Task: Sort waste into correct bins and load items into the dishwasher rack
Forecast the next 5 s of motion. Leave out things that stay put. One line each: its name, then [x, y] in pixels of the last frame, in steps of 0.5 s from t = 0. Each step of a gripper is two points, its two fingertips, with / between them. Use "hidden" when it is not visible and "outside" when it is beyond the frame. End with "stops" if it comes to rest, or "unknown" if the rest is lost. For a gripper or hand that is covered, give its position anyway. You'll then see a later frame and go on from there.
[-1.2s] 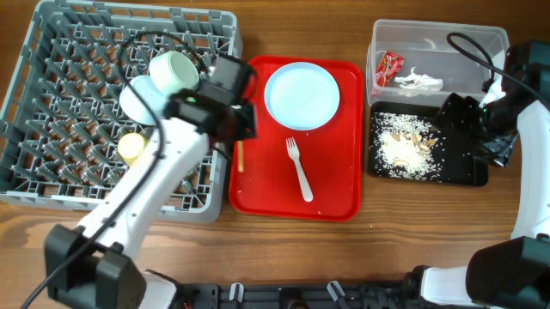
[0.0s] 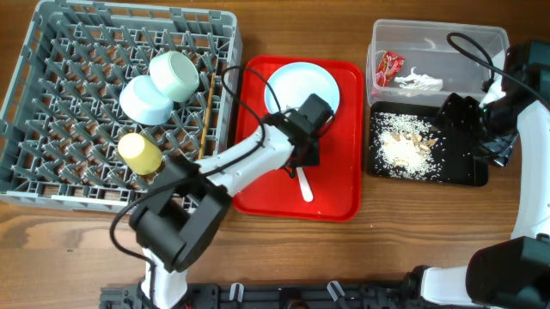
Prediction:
white plastic fork: [299, 168] [292, 169] [280, 148] hidden hidden [218, 110] stops
light blue plate: [302, 95] [302, 95] [302, 95] [302, 95] [302, 95] [297, 100] [294, 97] [264, 81] [222, 66] stops
robot's left gripper: [290, 156]/[312, 155] [295, 163]/[300, 163] [285, 141]/[285, 141] [197, 100]/[213, 100] [288, 75]/[315, 90] [308, 124]/[321, 137] [319, 132]/[319, 132] [278, 55]/[279, 55] [237, 48]/[237, 48] [183, 62]/[221, 51] [162, 128]/[205, 116]
robot's right gripper: [433, 128]/[474, 154] [433, 128]/[474, 154] [433, 128]/[474, 154] [433, 128]/[474, 154] [433, 128]/[474, 154] [433, 128]/[474, 154] [433, 128]/[474, 154] [433, 128]/[474, 154] [433, 128]/[474, 154] [427, 121]/[467, 146] [370, 99]/[412, 109]

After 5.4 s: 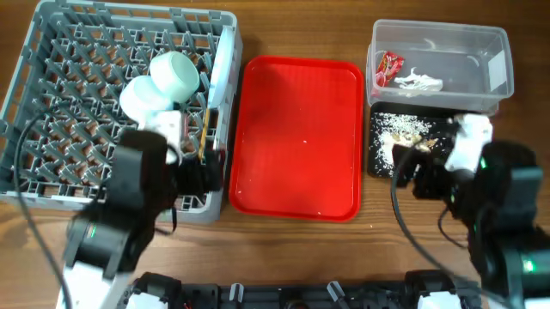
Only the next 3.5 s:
robot's left gripper: [176, 151]/[222, 150] [172, 167]/[218, 168] [172, 167]/[218, 168] [172, 167]/[218, 168] [172, 167]/[218, 168] [170, 168]/[217, 169] [146, 155]/[195, 162] [171, 158]/[216, 176]
robot's right gripper: [394, 146]/[442, 150] [394, 151]/[442, 156] [413, 155]/[465, 152] [389, 154]/[434, 151] [378, 161]/[422, 155] stops

